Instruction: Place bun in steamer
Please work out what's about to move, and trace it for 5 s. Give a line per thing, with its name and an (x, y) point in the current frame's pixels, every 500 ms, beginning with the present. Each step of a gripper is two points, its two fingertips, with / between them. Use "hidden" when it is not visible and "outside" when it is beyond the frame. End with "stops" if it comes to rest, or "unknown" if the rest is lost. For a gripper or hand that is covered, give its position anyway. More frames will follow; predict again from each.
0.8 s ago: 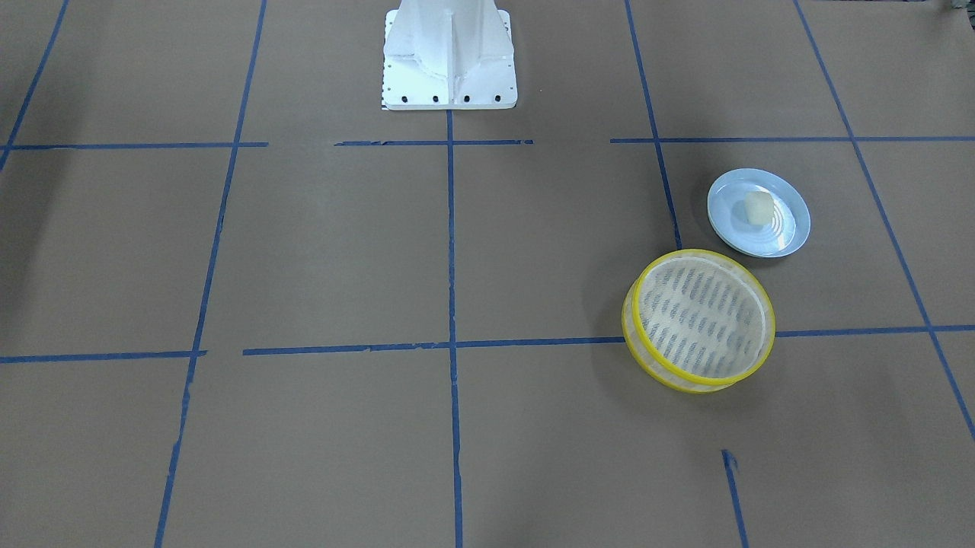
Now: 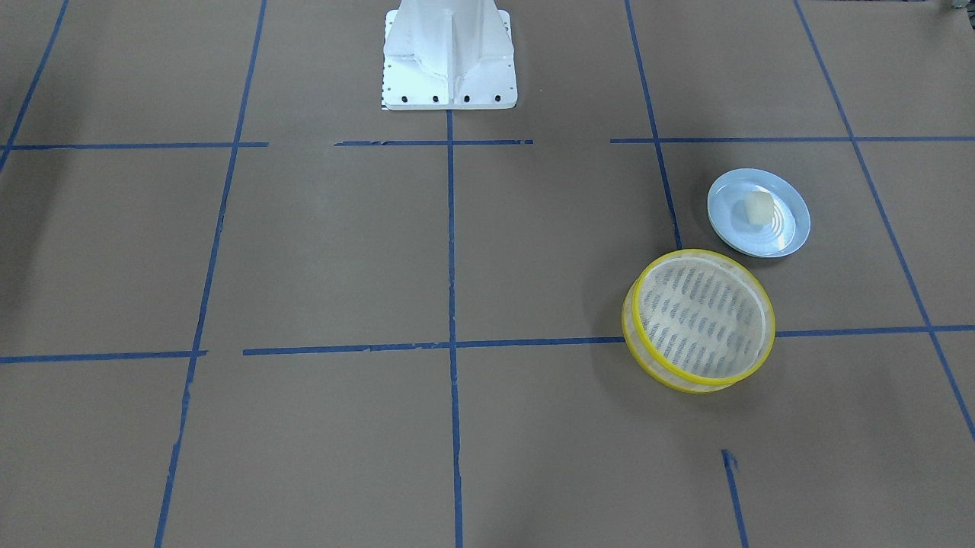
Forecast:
white bun: (757, 207) (757, 207) (757, 207) (757, 207) (757, 207) (758, 208) (758, 208) (761, 210) (751, 242) (738, 281) (726, 317)
robot's left gripper: outside outside (957, 219)/(906, 218) (847, 213)/(802, 217) (798, 202)/(755, 205) (779, 201)/(736, 202) (777, 206)/(737, 206) (759, 208)/(747, 208) (754, 221)/(750, 221) (736, 281)/(730, 281) (722, 311)/(707, 313)

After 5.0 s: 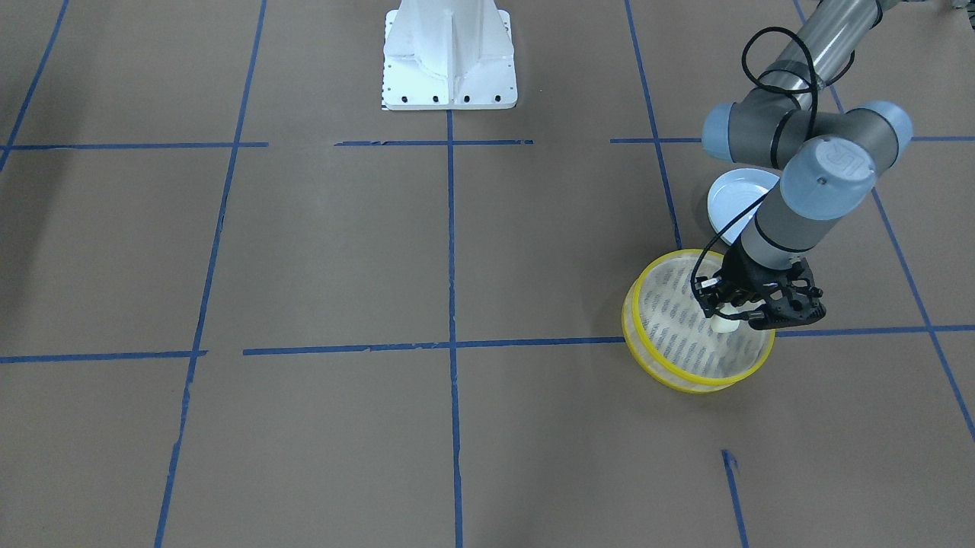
robot's left gripper: (723, 310)/(711, 311) (717, 316)/(692, 319) (715, 316)/(688, 319) (725, 315)/(688, 318) (827, 313)/(766, 316) outside/(940, 272) outside outside outside outside outside

